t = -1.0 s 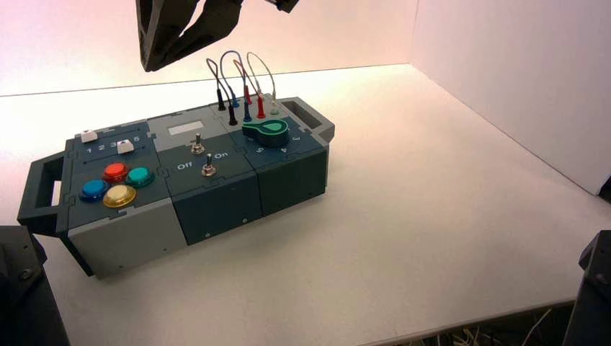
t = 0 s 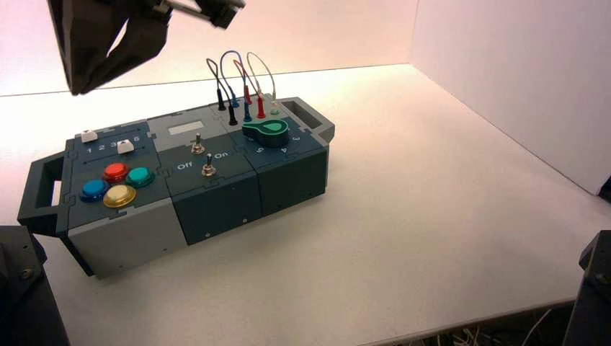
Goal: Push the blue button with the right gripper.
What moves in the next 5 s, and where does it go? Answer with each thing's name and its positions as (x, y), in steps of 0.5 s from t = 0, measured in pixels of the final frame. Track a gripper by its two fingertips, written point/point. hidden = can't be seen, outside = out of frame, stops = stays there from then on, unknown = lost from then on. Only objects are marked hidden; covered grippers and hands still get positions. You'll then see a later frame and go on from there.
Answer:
robot's right gripper: (64, 81)/(64, 81) (38, 103)/(39, 103) (9, 99)/(9, 99) (1, 127)/(2, 127) (45, 140)/(45, 140) (43, 149)/(43, 149) (75, 159)/(75, 159) (75, 167)/(75, 167) (82, 182)/(82, 182) (81, 184)/(82, 184) (62, 156)/(62, 156)

